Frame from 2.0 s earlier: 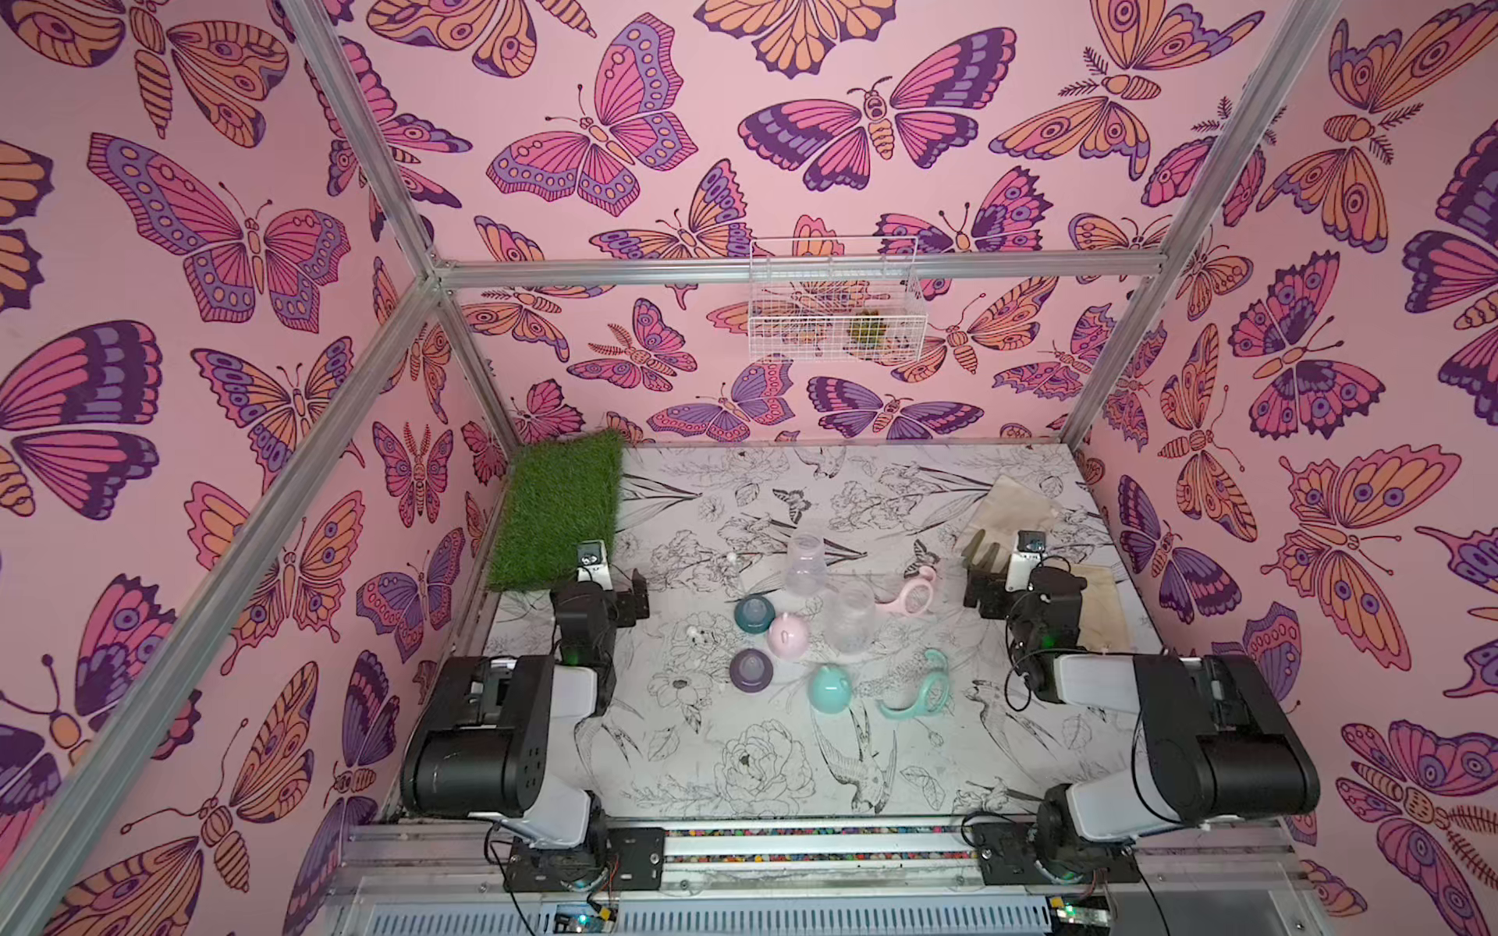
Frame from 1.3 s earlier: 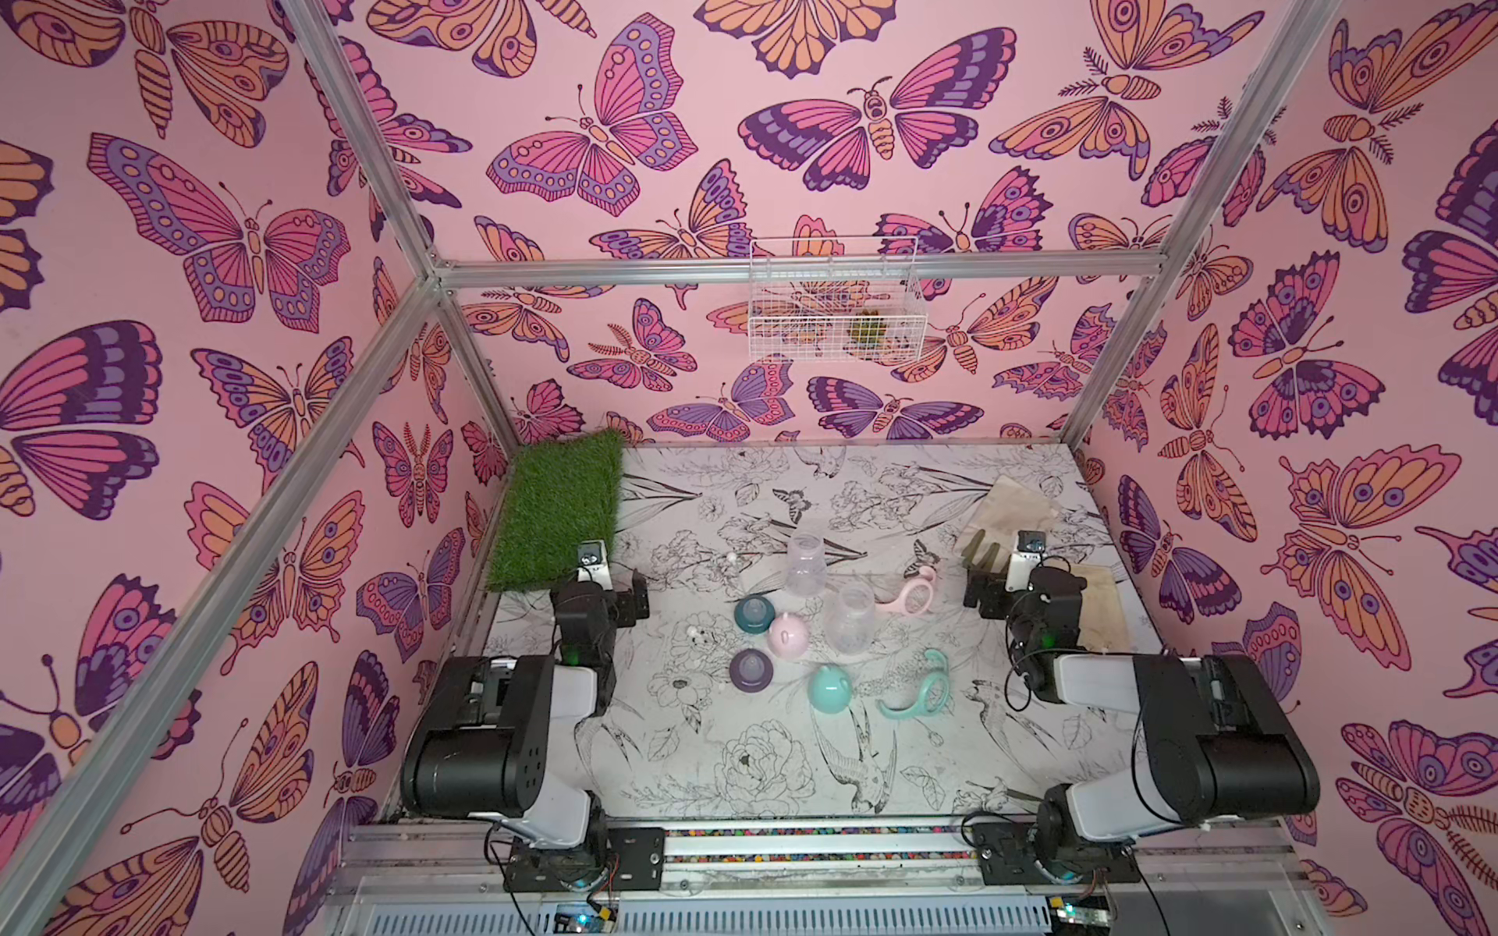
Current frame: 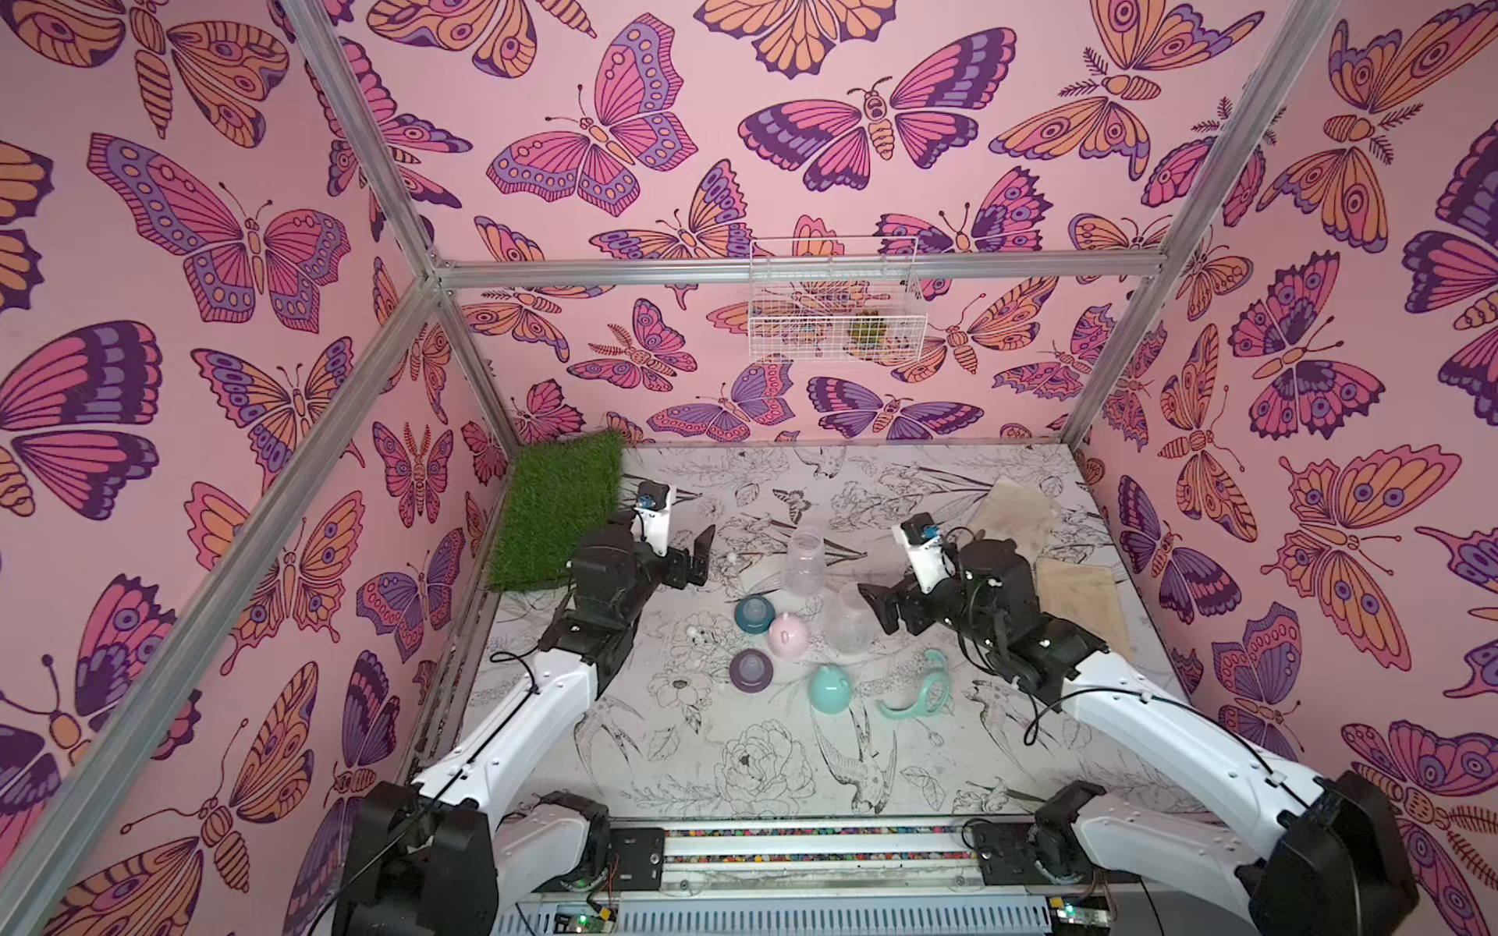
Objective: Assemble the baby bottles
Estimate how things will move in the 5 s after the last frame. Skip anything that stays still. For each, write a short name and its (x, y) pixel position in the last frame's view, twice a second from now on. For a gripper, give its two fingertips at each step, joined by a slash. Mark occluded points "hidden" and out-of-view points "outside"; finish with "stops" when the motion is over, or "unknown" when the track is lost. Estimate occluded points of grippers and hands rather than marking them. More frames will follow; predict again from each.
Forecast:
clear baby bottle body: (847, 615) (847, 615) (847, 615) (847, 615) (847, 613) (847, 602) (831, 580) (809, 569) (793, 560) (782, 555) (779, 552)
robot's left gripper: (654, 510)/(713, 529) (670, 524)/(726, 547) (675, 525)/(730, 550) (679, 526)/(734, 552) (683, 527)/(737, 554) (722, 538)/(766, 576) (773, 548)/(791, 603) (783, 554)/(794, 610) stops
robot's right gripper: (861, 585)/(910, 553) (846, 616)/(889, 580) (837, 615)/(879, 582) (832, 610)/(872, 579) (836, 605)/(861, 586) (838, 581)/(866, 563) (828, 550)/(850, 528) (801, 563)/(816, 537) (785, 549)/(797, 524) (777, 542)/(787, 518) (772, 541)/(782, 518)

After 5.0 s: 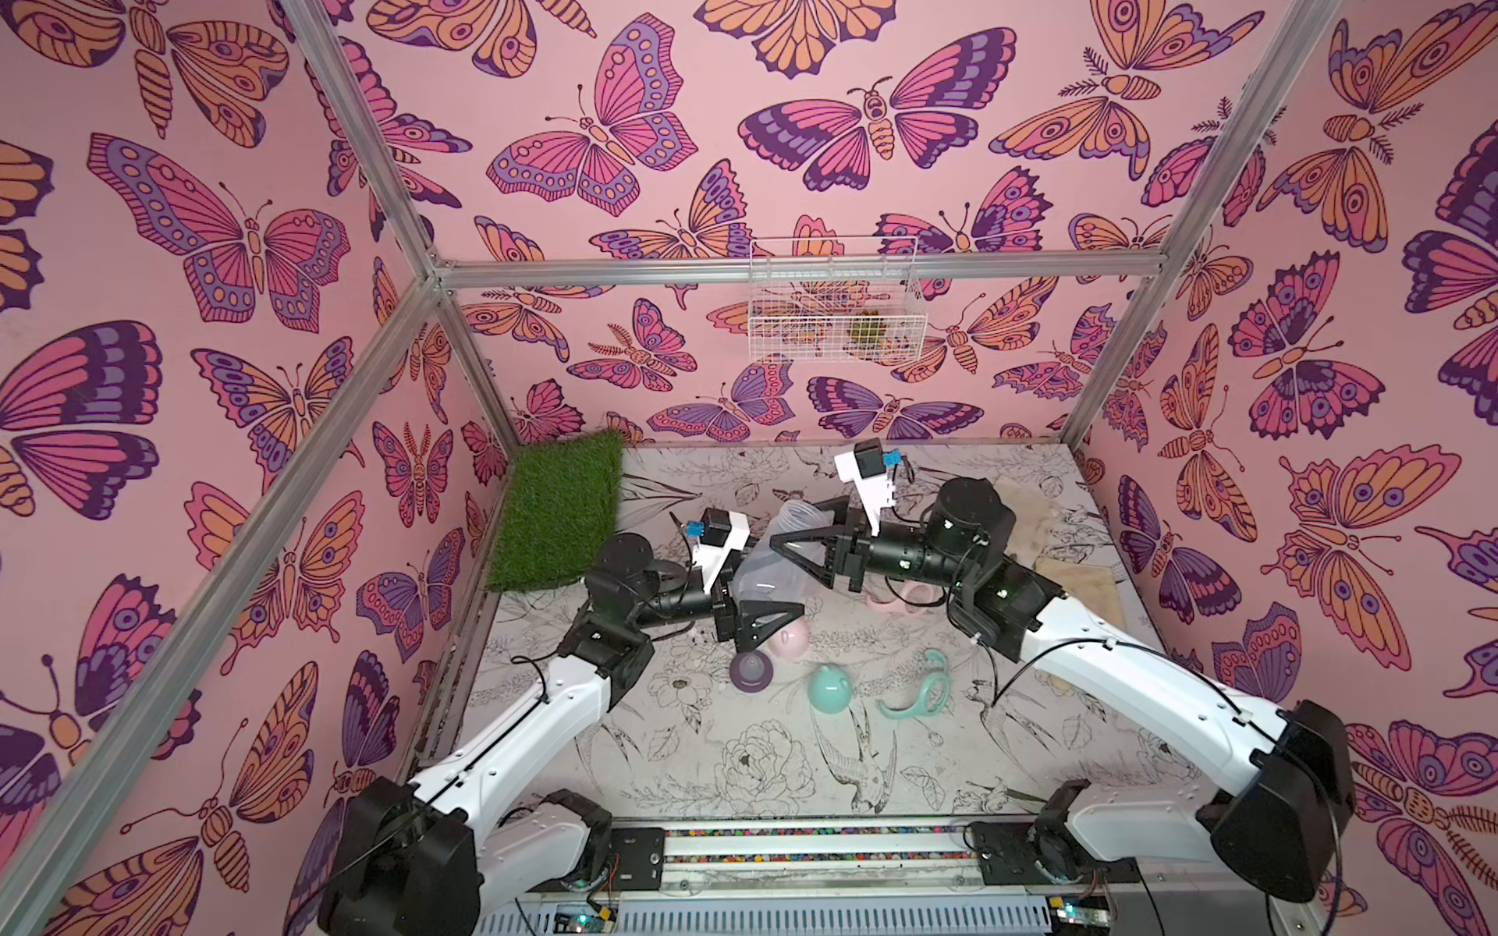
clear baby bottle body: (779, 552) (782, 550) (785, 548) (788, 546) (791, 543) (796, 557) (740, 531) (723, 538) stops
robot's left gripper: (788, 553)/(804, 609) (788, 547)/(804, 601) (795, 548)/(809, 607) (800, 548)/(812, 606) (806, 553)/(815, 599) (806, 562)/(818, 608) (727, 534)/(767, 562) (694, 541)/(740, 563) (700, 547)/(745, 570) stops
robot's right gripper: (772, 541)/(782, 518) (773, 537)/(783, 514) (775, 540)/(785, 517) (781, 533)/(791, 508) (783, 530)/(793, 505) (792, 545)/(805, 518) (830, 569)/(859, 547) (867, 623)/(892, 615) (920, 590)/(954, 603) (914, 609)/(946, 624) (900, 591)/(937, 610)

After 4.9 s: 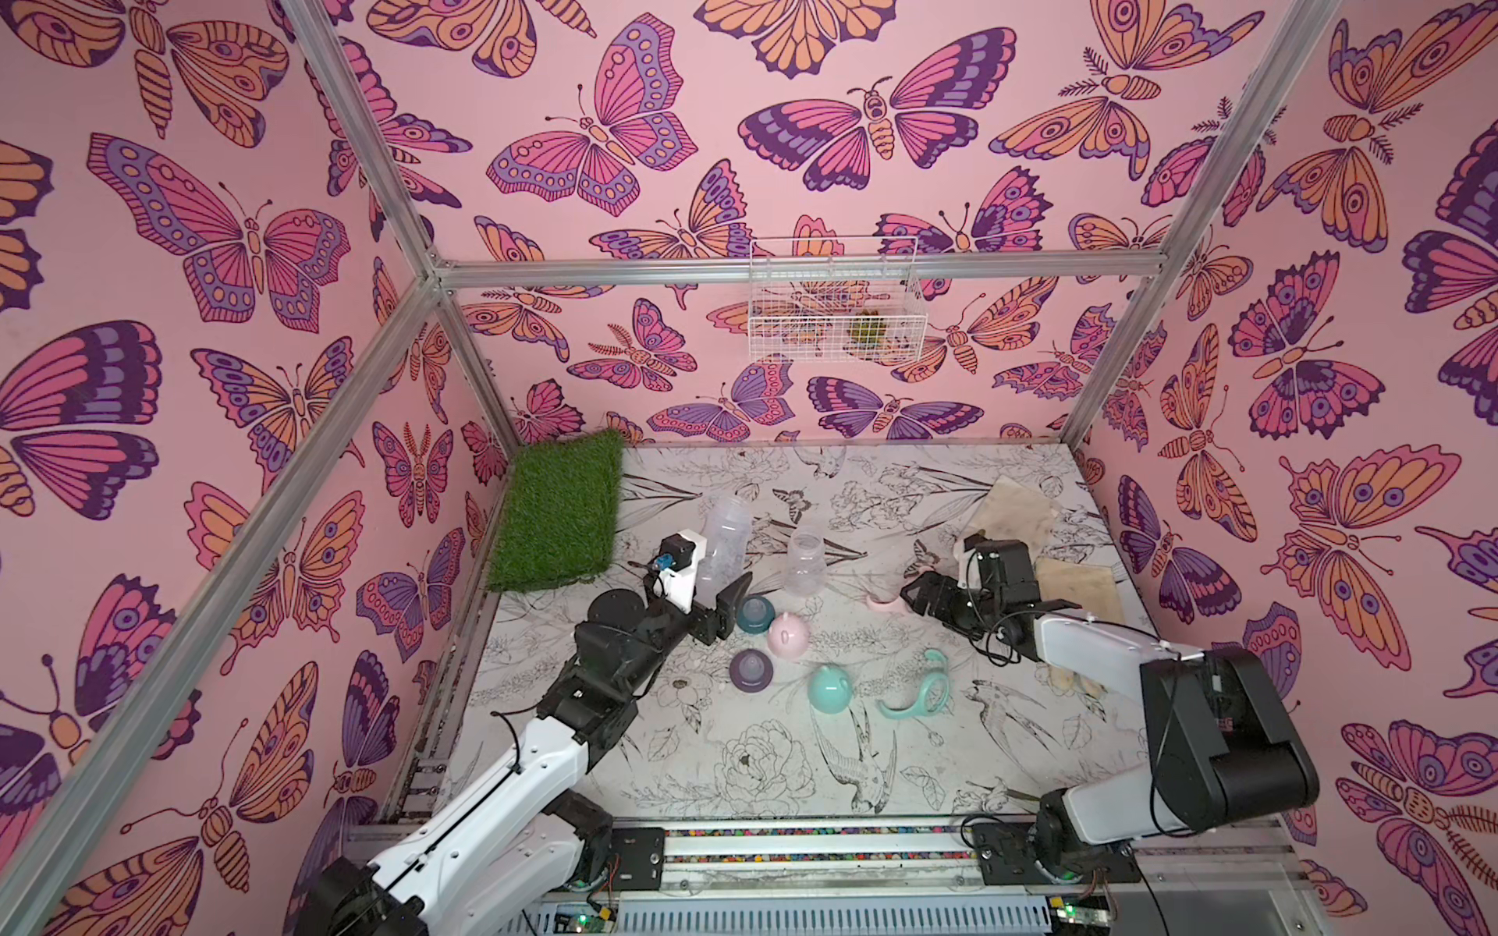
clear baby bottle body: (726, 545) (726, 545) (727, 547) (735, 553) (747, 562) (763, 580) (776, 600) (786, 611) stops
pink bottle handle ring: (910, 594) (906, 592) (902, 590) (899, 585) (896, 578) (881, 573) (871, 574) (847, 585) (829, 592) (816, 593) (809, 596)
robot's left gripper: (704, 548)/(748, 573) (704, 548)/(748, 574) (706, 549)/(749, 575) (708, 550)/(751, 577) (732, 561)/(769, 595) (768, 573)/(784, 624) (780, 591)/(781, 647) (795, 607)/(791, 662) stops
robot's right gripper: (903, 592)/(939, 610) (892, 586)/(928, 602) (886, 583)/(917, 596) (885, 585)/(910, 595) (888, 573)/(914, 580) (883, 548)/(907, 539) (870, 595)/(879, 572) (853, 593)/(858, 566) (839, 599)/(842, 568) (821, 607)/(826, 574) (815, 608)/(822, 573)

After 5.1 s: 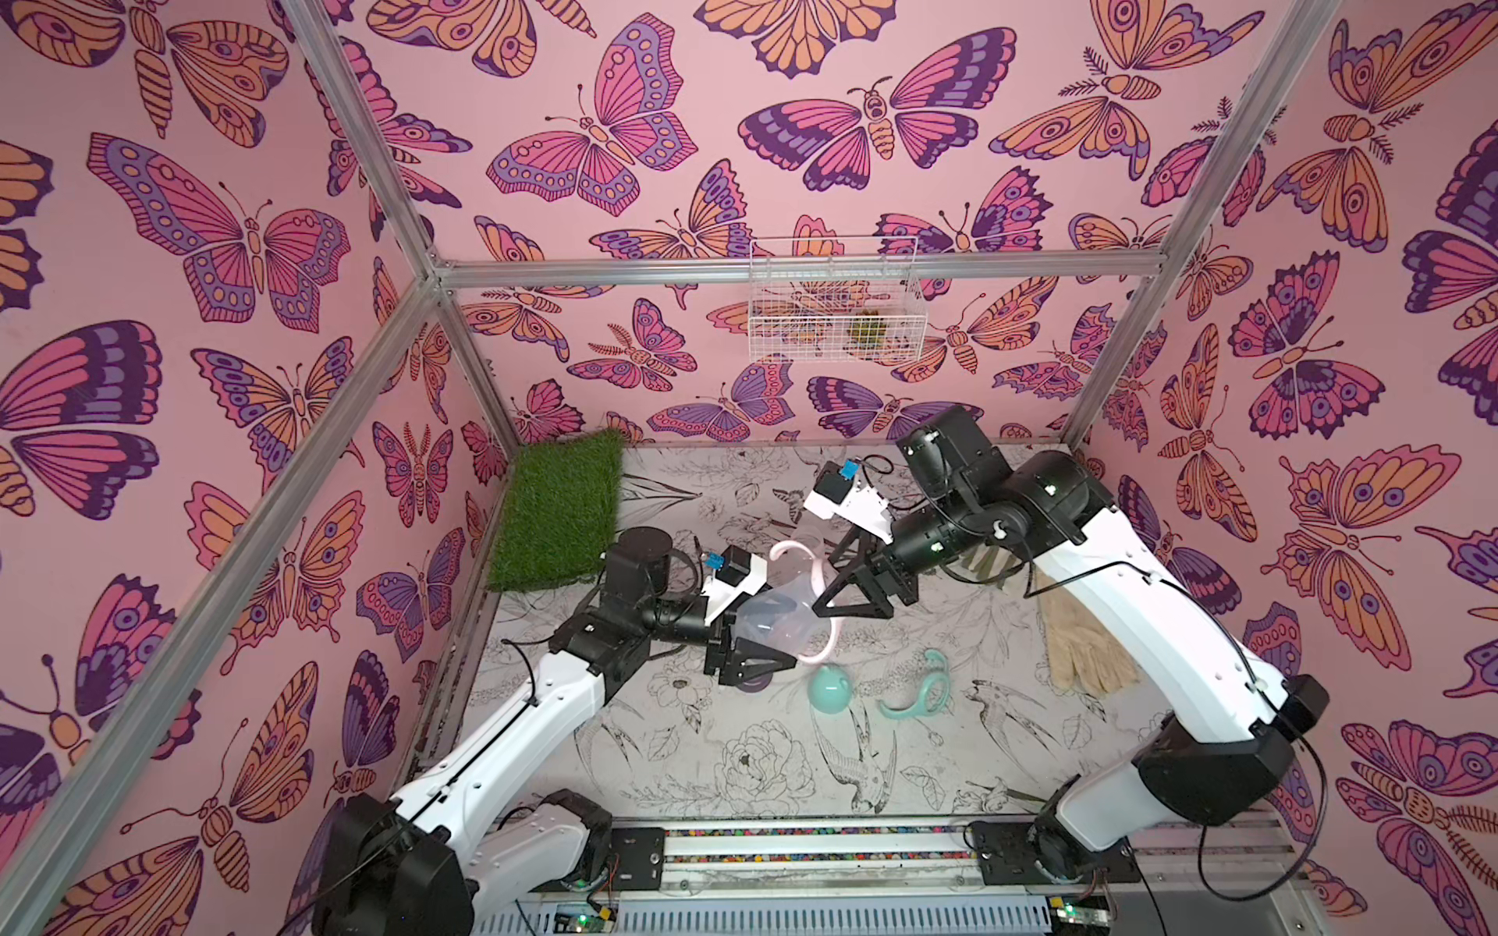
clear baby bottle body: (789, 615) (789, 615) (788, 614) (786, 613) (777, 607) (769, 593) (736, 569) (686, 562) (674, 562) stops
pink bottle handle ring: (808, 597) (806, 599) (805, 599) (805, 599) (797, 595) (786, 578) (746, 544) (693, 536) (676, 534) stops
robot's left gripper: (797, 610)/(797, 661) (795, 611)/(797, 662) (797, 612)/(799, 665) (795, 607)/(800, 660) (782, 596)/(797, 648) (775, 569)/(798, 620) (717, 543)/(759, 579) (672, 546)/(722, 572) (656, 545)/(709, 568) stops
robot's right gripper: (814, 609)/(822, 574) (810, 611)/(819, 576) (815, 615)/(822, 579) (811, 612)/(820, 577) (800, 605)/(811, 571) (782, 583)/(797, 540) (827, 546)/(856, 509) (779, 620)/(808, 593) (753, 672)/(785, 644) (738, 683)/(772, 650) (737, 691)/(771, 654)

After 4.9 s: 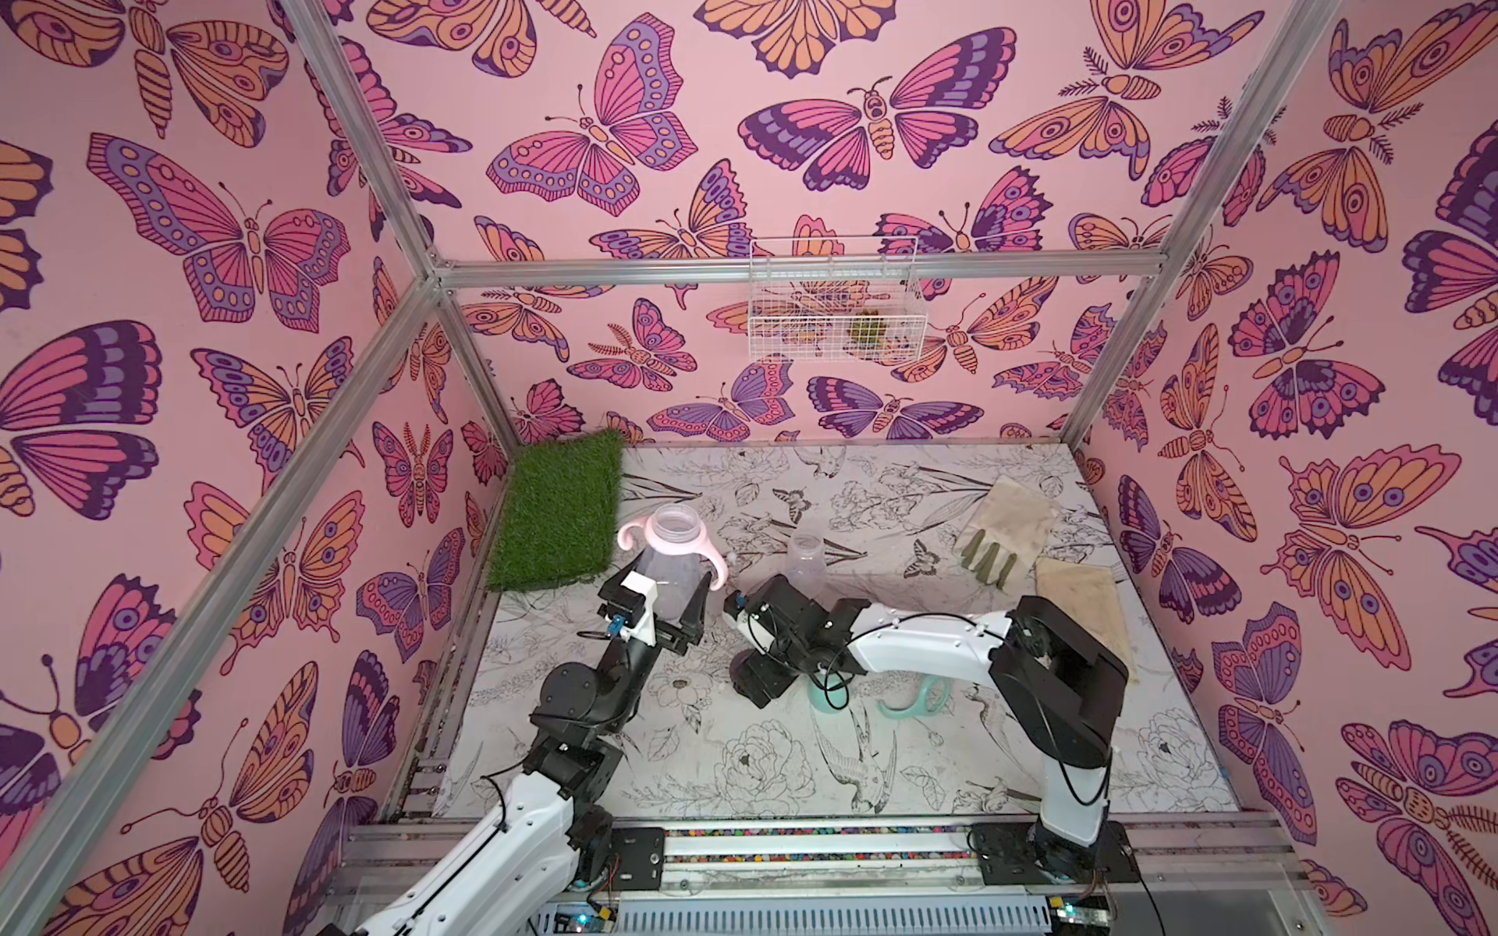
clear baby bottle body: (672, 562) (672, 562) (672, 562) (672, 562) (672, 562) (672, 564) (669, 569) (685, 581) (711, 594) (733, 605) (737, 606)
pink bottle handle ring: (674, 534) (674, 534) (674, 534) (674, 534) (674, 536) (674, 538) (672, 543) (688, 558) (718, 572) (743, 584) (747, 585)
purple nipple collar: (751, 669) (751, 669) hidden hidden hidden (756, 648) (768, 606) (803, 556) (801, 513) (790, 489) (770, 505)
robot's left gripper: (653, 548)/(706, 571) (654, 550)/(706, 573) (653, 550)/(706, 573) (654, 551)/(706, 573) (654, 551)/(706, 574) (653, 551)/(705, 574) (651, 556)/(703, 578) (668, 564)/(717, 591) (705, 578)/(746, 614) (730, 585)/(763, 627) (732, 586)/(765, 629)
robot's right gripper: (737, 689)/(772, 652) (733, 693)/(768, 655) (733, 690)/(766, 654) (737, 692)/(767, 657) (739, 689)/(765, 658) (744, 663)/(772, 633) (754, 623)/(784, 591) (790, 584)/(821, 546) (809, 527)/(842, 482) (771, 521)/(800, 473) (755, 536)/(782, 487)

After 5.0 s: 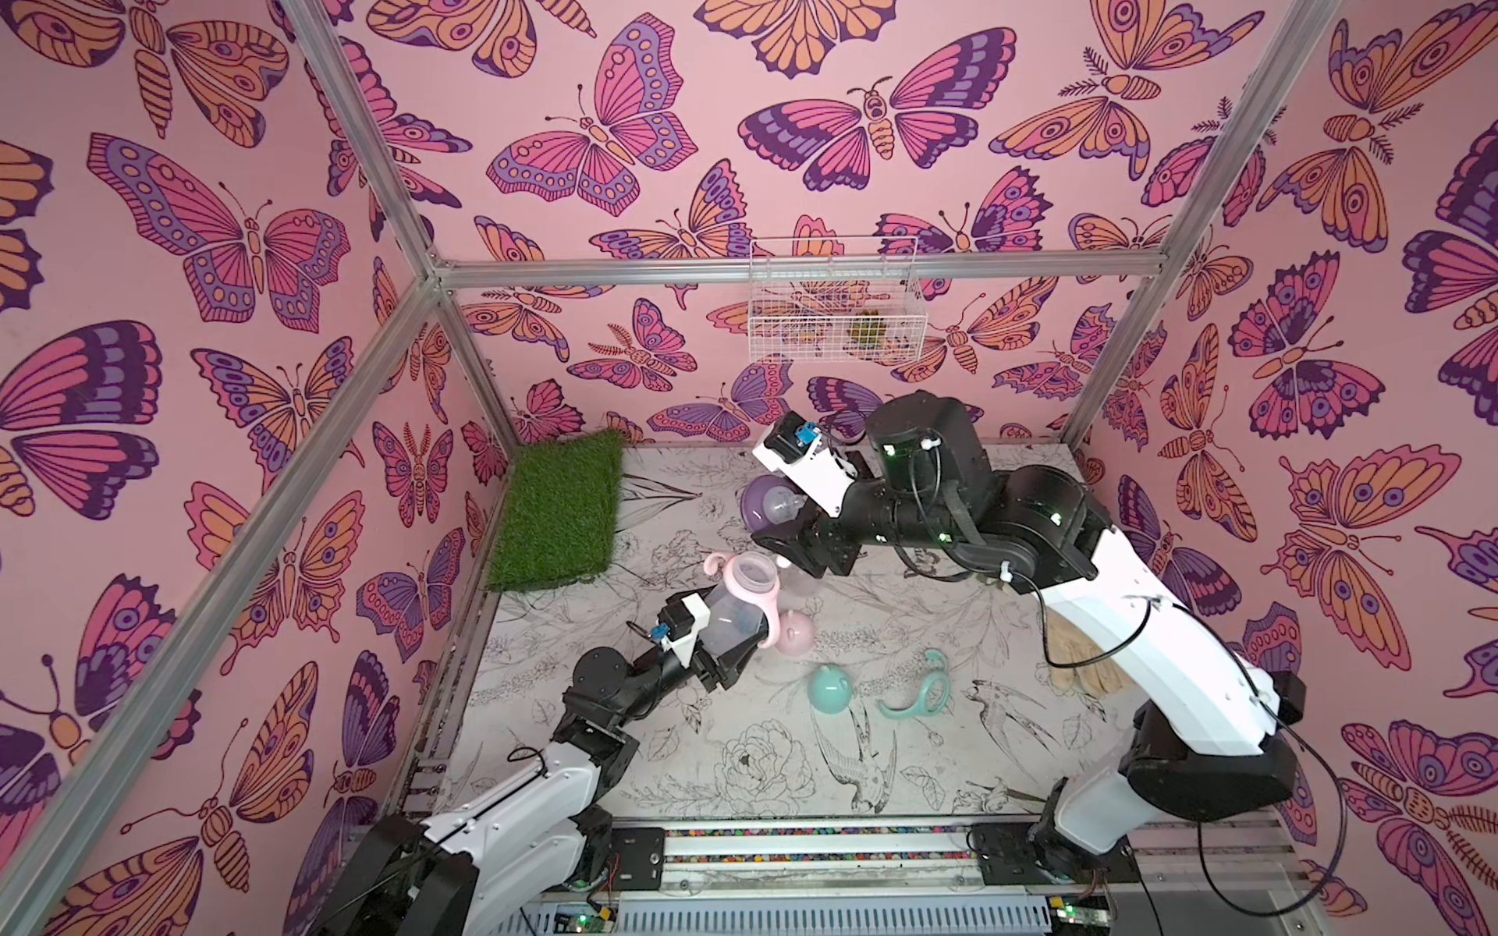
purple nipple collar: (770, 505) (770, 505) (768, 505) (767, 507) (764, 514) (779, 547) (776, 575) (772, 581) (770, 585) stops
robot's right gripper: (755, 536)/(782, 487) (755, 536)/(782, 487) (754, 537)/(780, 487) (752, 540)/(777, 489) (749, 545)/(773, 494) (767, 583)/(785, 534) (768, 604)/(782, 561) (767, 604)/(780, 563) (762, 607)/(776, 568) (766, 615)/(778, 577) (767, 618)/(779, 583)

